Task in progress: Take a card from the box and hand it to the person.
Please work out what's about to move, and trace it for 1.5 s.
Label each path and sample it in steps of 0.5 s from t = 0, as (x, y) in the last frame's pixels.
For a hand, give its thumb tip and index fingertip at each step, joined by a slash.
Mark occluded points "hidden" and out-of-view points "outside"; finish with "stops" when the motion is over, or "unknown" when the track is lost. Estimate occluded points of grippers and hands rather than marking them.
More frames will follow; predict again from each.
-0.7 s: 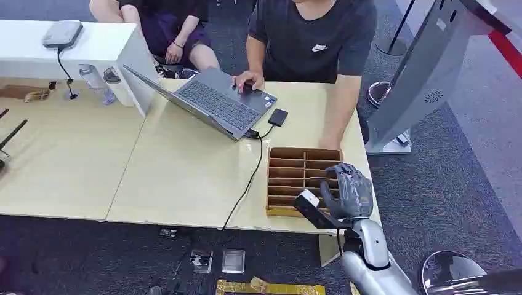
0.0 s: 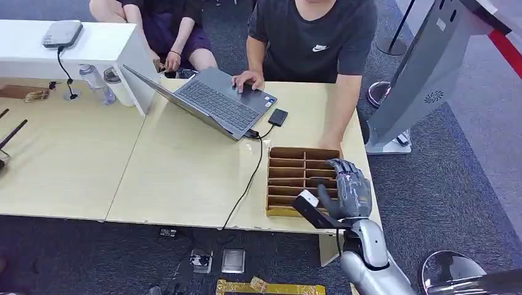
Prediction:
five-fingered robot hand: (321, 186)/(327, 161) (321, 188)/(325, 172) stops

